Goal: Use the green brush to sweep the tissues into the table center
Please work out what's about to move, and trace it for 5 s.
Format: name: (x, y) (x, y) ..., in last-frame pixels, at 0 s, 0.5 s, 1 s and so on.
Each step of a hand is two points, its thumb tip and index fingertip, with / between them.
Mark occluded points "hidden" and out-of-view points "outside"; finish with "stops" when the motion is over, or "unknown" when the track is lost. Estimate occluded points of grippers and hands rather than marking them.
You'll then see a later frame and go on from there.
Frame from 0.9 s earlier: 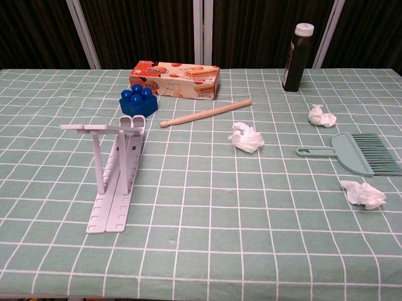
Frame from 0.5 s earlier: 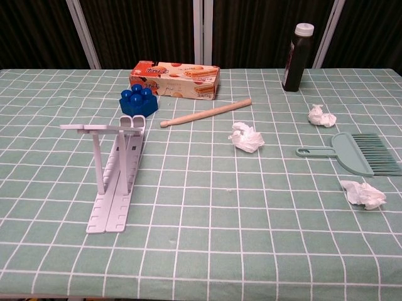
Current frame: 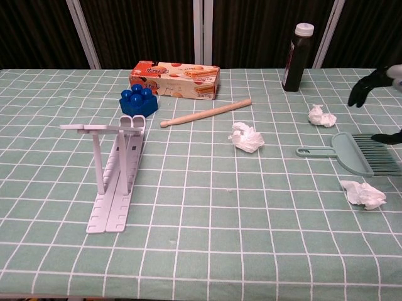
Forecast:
green brush: (356, 154) (356, 154) (356, 155) (363, 143) (363, 111) (325, 102) (268, 115) (288, 101) hidden hidden (294, 144)
crumpled white tissue: (246, 138) (246, 138) (246, 138) (246, 138) (246, 138) (246, 138) (232, 140) (221, 140) stops
crumpled white tissue: (322, 117) (322, 117) (322, 117) (322, 117) (322, 117) (321, 117) (268, 137) (246, 145) stops
crumpled white tissue: (363, 194) (363, 194) (363, 194) (363, 194) (363, 194) (363, 194) (363, 194) (363, 194) (363, 194) (340, 188) (286, 172)
five-fingered robot hand: (371, 137)/(350, 105) (337, 155)/(320, 131) (323, 162)/(309, 143) (328, 148)/(316, 134) (331, 107)/(322, 94) (301, 88)/(294, 76) (252, 94)/(244, 79) (280, 74)/(273, 54) (354, 119)/(350, 102) (363, 145)/(361, 131) (278, 119)/(276, 104)

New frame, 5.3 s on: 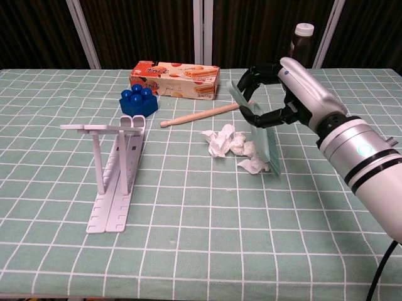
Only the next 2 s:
green brush: (260, 130) (276, 103) (358, 116) (371, 136) (364, 142)
five-fingered robot hand: (241, 108)/(238, 90) (260, 77)/(259, 60) (329, 110)/(319, 96) (347, 132)/(334, 122) outside

